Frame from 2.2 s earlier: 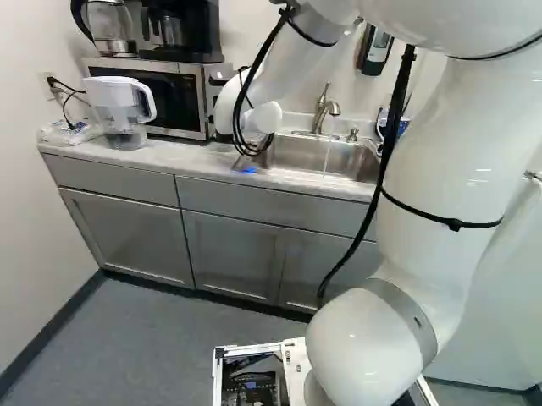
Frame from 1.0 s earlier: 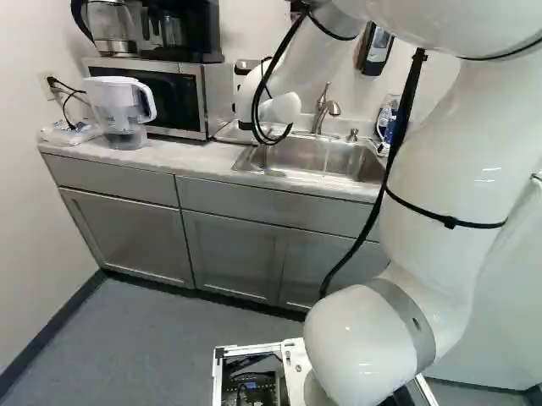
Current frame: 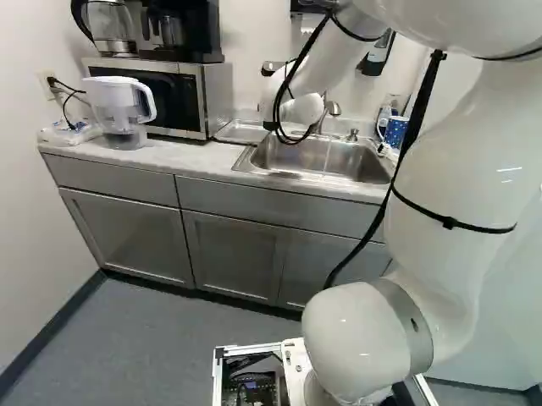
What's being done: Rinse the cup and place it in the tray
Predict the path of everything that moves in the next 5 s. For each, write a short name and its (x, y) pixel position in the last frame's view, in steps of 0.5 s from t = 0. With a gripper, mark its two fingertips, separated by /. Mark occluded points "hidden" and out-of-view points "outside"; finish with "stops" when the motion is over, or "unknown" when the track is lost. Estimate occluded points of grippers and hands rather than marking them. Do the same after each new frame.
dark blue cup: (270, 112) (277, 118) (281, 126) (290, 136) (302, 144) (316, 148) (325, 150) (330, 151) stops
robot gripper: (262, 107)/(279, 107) (269, 113)/(287, 114) (273, 121)/(291, 122) (282, 131)/(299, 131) (294, 138)/(312, 140) (307, 142)/(325, 144) (317, 144)/(334, 146) (322, 145)/(340, 147) stops

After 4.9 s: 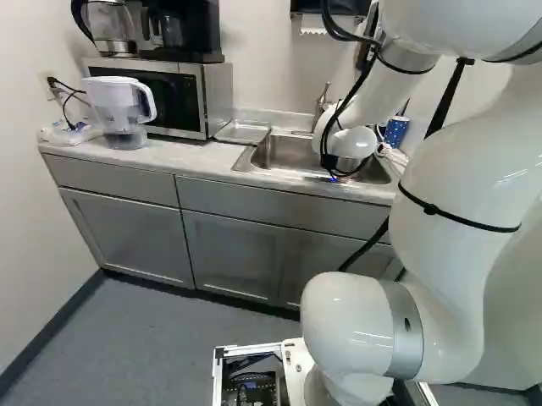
dark blue cup: (330, 151) (330, 151) (330, 151) (330, 151) (330, 151) (330, 151) (330, 151) (330, 151) (330, 151) (327, 150) (317, 149)
robot gripper: (322, 145)/(340, 147) (322, 145)/(340, 147) (322, 145)/(340, 147) (322, 145)/(340, 147) (322, 145)/(340, 147) (322, 145)/(340, 147) (322, 145)/(340, 147) (322, 145)/(340, 147) (322, 145)/(340, 147) (318, 144)/(336, 146) (309, 143)/(327, 145)

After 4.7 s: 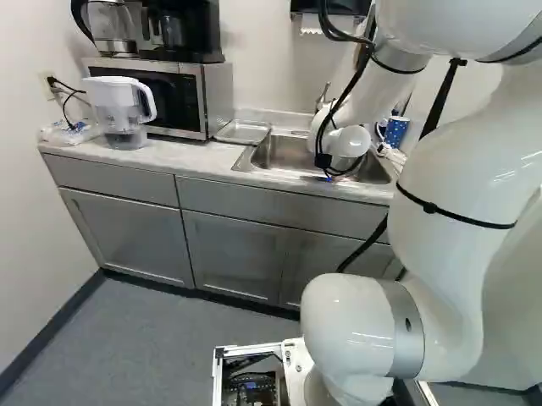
dark blue cup: (324, 150) (312, 148) (300, 147) (294, 141) (293, 133) (293, 127) (292, 121) (292, 116) (292, 113) stops
robot gripper: (316, 144)/(334, 145) (304, 142)/(322, 144) (292, 141)/(310, 142) (286, 135)/(303, 137) (285, 127)/(302, 129) (284, 121)/(302, 122) (284, 115)/(302, 117) (284, 110)/(302, 112) (284, 107)/(302, 109) (284, 105)/(302, 107) (287, 103)/(303, 110)

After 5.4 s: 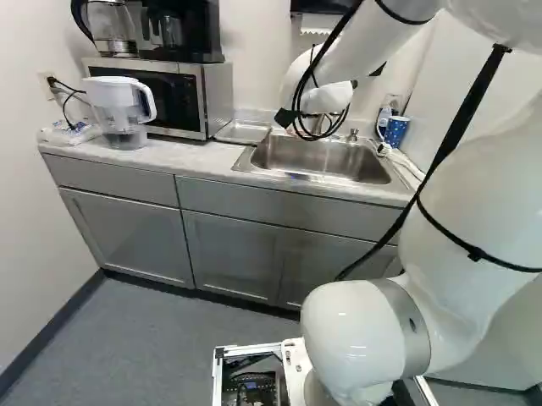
dark blue cup: (295, 109) (296, 108) (298, 106) (300, 105) (302, 103) (303, 103) (304, 102) (304, 102) (303, 103) (301, 104) (299, 105)
robot gripper: (291, 100)/(304, 112) (295, 98)/(304, 112) (299, 96)/(305, 113) (304, 95)/(305, 113) (308, 95)/(306, 112) (310, 95)/(306, 112) (311, 95)/(306, 112) (312, 95)/(306, 112) (310, 95)/(306, 112) (307, 95)/(306, 113) (302, 96)/(305, 113)

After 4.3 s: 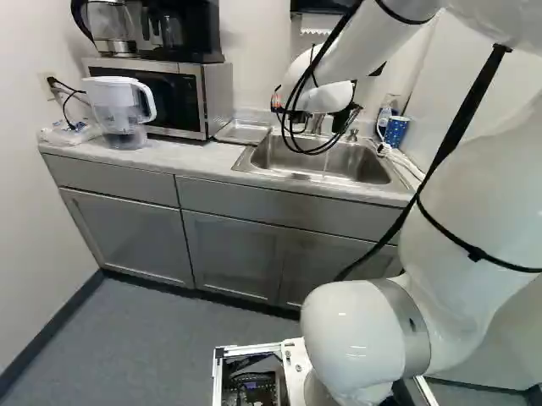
dark blue cup: (302, 103) (300, 105) (298, 106) (296, 108) (295, 109) (293, 111) (292, 111) (292, 110) (289, 109) (278, 107) (266, 106)
robot gripper: (308, 95)/(306, 113) (304, 95)/(305, 113) (300, 96)/(305, 113) (296, 98)/(305, 112) (291, 100)/(304, 112) (286, 103)/(303, 109) (284, 105)/(302, 107) (283, 104)/(301, 106) (281, 104)/(298, 105) (269, 101)/(287, 102) (258, 101)/(275, 102)

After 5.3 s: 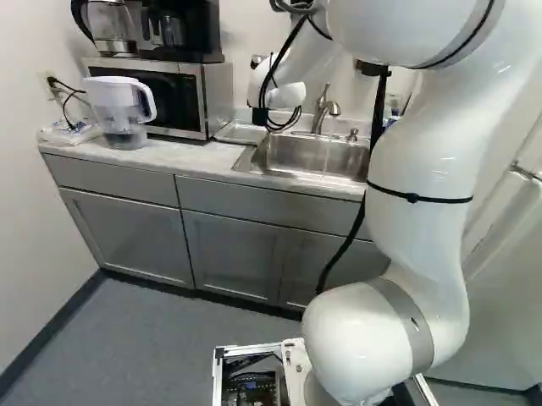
dark blue cup: (260, 107) (255, 113) (252, 118) (250, 121) stops
robot gripper: (252, 102)/(269, 103) (247, 108)/(265, 109) (241, 112)/(264, 114) (237, 113)/(268, 114) (236, 109)/(269, 110) (236, 101)/(270, 102) (236, 92)/(270, 94) (237, 83)/(271, 85) (242, 79)/(276, 80) (253, 79)/(288, 81) (265, 78)/(300, 80)

